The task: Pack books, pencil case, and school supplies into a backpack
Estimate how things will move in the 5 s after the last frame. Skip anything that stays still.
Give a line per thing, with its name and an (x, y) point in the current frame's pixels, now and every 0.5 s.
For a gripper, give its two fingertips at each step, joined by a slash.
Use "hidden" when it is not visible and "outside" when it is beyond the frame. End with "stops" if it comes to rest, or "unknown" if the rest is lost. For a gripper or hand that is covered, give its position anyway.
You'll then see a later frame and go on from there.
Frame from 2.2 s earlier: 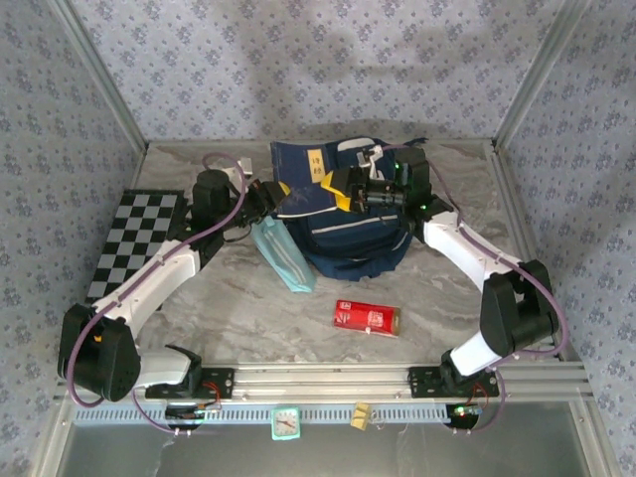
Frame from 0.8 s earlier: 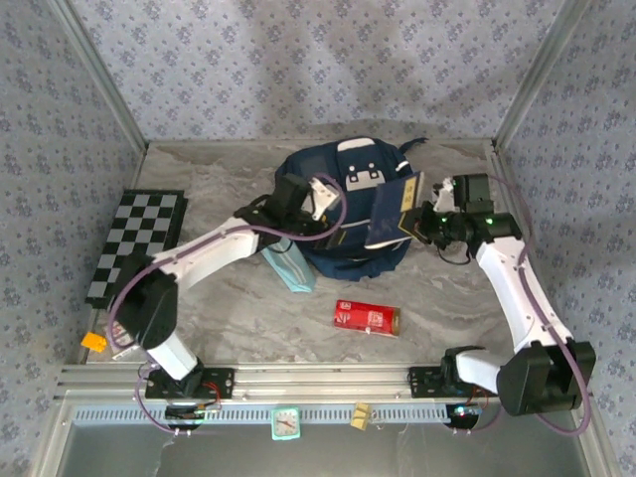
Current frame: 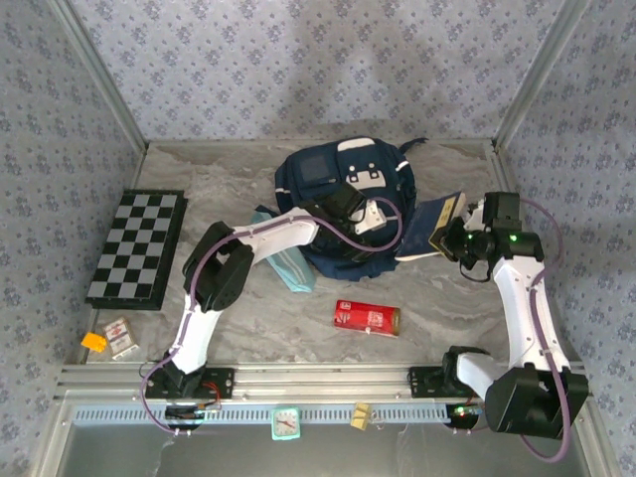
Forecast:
dark blue book: (429, 228) (432, 230) (418, 225) (364, 211) (356, 213) (356, 213) hidden hidden hidden hidden hidden
navy backpack: (346, 207) (344, 203) (344, 203) (342, 205) (342, 207) (342, 207) (342, 207) (343, 208) (342, 207) (348, 197) (354, 192)
left gripper: (368, 254)/(361, 258) (364, 236)/(360, 238) (354, 185)/(351, 189) (353, 183)/(350, 187) (351, 182)/(348, 186) (351, 182)/(348, 186) (352, 183)/(348, 190) (351, 193)/(339, 211) (314, 191)/(301, 213) (295, 193)/(289, 203) (301, 198)/(295, 207)
right gripper: (430, 240)/(434, 243) (432, 241)/(436, 245) (421, 237)/(425, 241) (369, 218)/(373, 222) (371, 217)/(392, 235) (358, 238)/(362, 243) (361, 217)/(363, 222) (383, 227)/(386, 235) (359, 240)/(363, 247) (369, 232)/(373, 238) (388, 222)/(392, 228)

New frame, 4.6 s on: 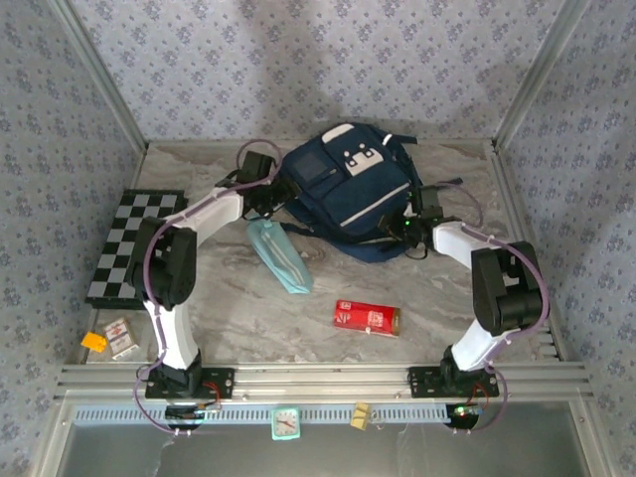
navy backpack: (352, 192) (355, 192) (355, 192) (358, 192) (364, 190) (368, 188) (368, 188) (368, 188) (367, 188) stops
left gripper: (297, 194)/(294, 198) (302, 199)/(295, 209) (306, 199)/(302, 204) (306, 200)/(302, 205) (311, 208)/(307, 213) (325, 216)/(321, 222) (325, 216)/(321, 222) (325, 216)/(321, 222) (324, 215)/(320, 221) (319, 212)/(315, 217) (314, 208)/(310, 214)
right gripper: (381, 225)/(385, 231) (390, 222)/(394, 228) (389, 222)/(393, 228) (380, 213)/(384, 221) (350, 250)/(351, 257) (372, 237)/(373, 245) (357, 227)/(358, 235) (343, 216)/(344, 224) (334, 210)/(335, 218) (346, 224)/(348, 231) (357, 237)/(360, 243)

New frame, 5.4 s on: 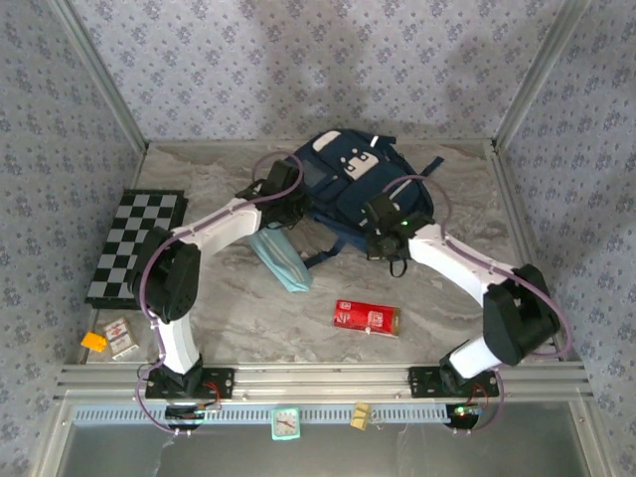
navy backpack: (361, 190) (346, 189) (345, 189) (345, 189) (345, 189) (336, 192) (328, 193) (325, 191) (323, 189) (319, 189) (315, 189)
light teal pencil case: (277, 253) (277, 253) (277, 253) (277, 253) (277, 253) (276, 254) (273, 255) (270, 257) (266, 258) stops
left gripper: (310, 206)/(306, 211) (296, 180)/(291, 187) (332, 223)/(312, 251) (344, 224)/(330, 250) (339, 237)/(330, 252) (307, 232)/(301, 239) (293, 224)/(285, 237) (301, 224)/(290, 246) (310, 224)/(294, 256) (304, 225)/(290, 252) (294, 227)/(284, 243)
right gripper: (367, 247)/(370, 253) (351, 246)/(353, 253) (348, 248)/(350, 255) (348, 248)/(350, 255) (349, 248)/(351, 255) (355, 247)/(357, 254) (351, 247)/(354, 254) (338, 246)/(341, 253) (326, 246)/(329, 253) (322, 248)/(326, 255) (321, 251)/(326, 259)

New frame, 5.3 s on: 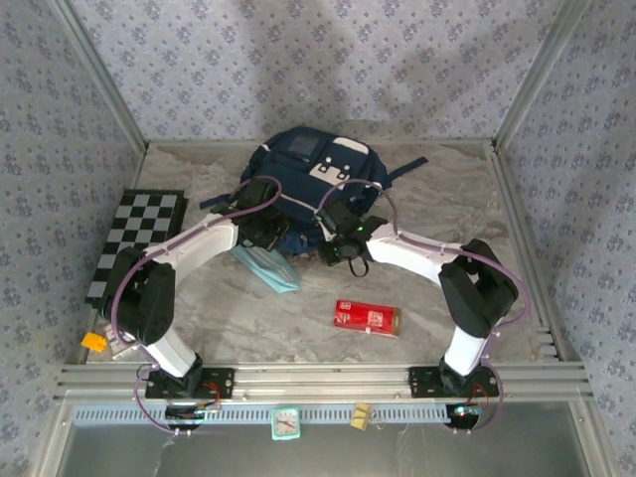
right gripper: (320, 252)/(326, 261) (295, 241)/(305, 258) (301, 243)/(311, 259) (305, 245)/(315, 261) (307, 246)/(317, 262) (312, 245)/(321, 259) (334, 236)/(338, 247) (355, 228)/(356, 236) (331, 231)/(336, 242) (320, 232)/(328, 244) (351, 230)/(353, 238)

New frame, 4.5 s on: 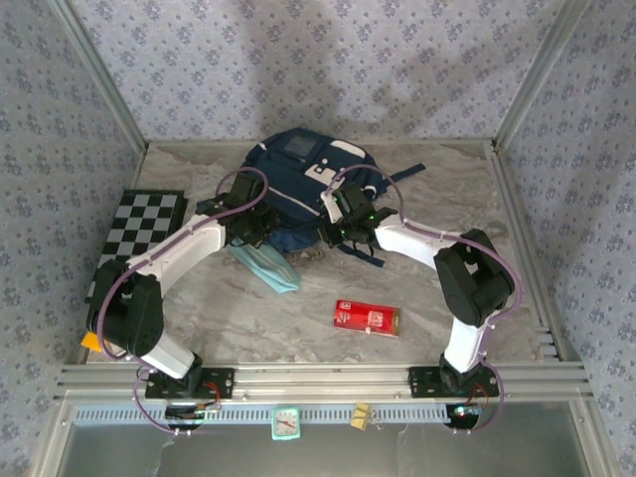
navy backpack: (306, 189) (306, 189) (307, 192) (305, 194) (305, 194) (305, 194) (321, 195) (341, 196) (345, 198) stops
light teal pencil case: (261, 261) (261, 261) (260, 261) (259, 260) (259, 260) (259, 260) (255, 257) (251, 255) stops
left gripper: (277, 224)/(271, 234) (278, 224)/(272, 234) (276, 219)/(270, 229) (296, 206)/(284, 221) (315, 223)/(301, 239) (310, 237)/(302, 246) (312, 231)/(305, 238) (317, 222)/(311, 228) (339, 223)/(332, 228) (361, 225)/(355, 229) (364, 222)/(357, 226)
right gripper: (320, 232)/(328, 244) (351, 230)/(353, 238) (348, 214)/(350, 224) (349, 185)/(353, 193) (348, 179)/(353, 186) (349, 179)/(354, 186) (361, 190)/(365, 197) (374, 204)/(379, 211) (379, 206)/(384, 213) stops

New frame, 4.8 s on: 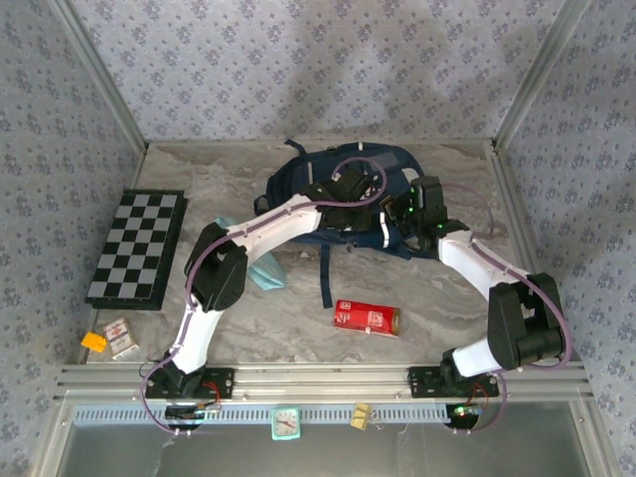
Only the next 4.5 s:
navy backpack: (347, 199) (347, 199) (345, 199) (345, 199) (345, 199) (345, 198) (347, 192) (349, 186) (347, 186) (356, 188)
left gripper: (367, 224)/(360, 228) (359, 221)/(352, 225) (353, 219)/(346, 223) (355, 229)/(347, 233) (349, 232)/(342, 235) (346, 232)/(340, 235) (335, 232)/(329, 235) (334, 234)/(328, 236) (335, 234)/(329, 236) (324, 247)/(318, 249)
right gripper: (383, 205)/(388, 212) (383, 204)/(388, 212) (380, 205)/(385, 213) (379, 206)/(384, 214) (379, 206)/(384, 214) (379, 206)/(384, 214) (389, 194)/(395, 202) (392, 183)/(401, 196) (365, 198)/(378, 218) (365, 208)/(374, 220)

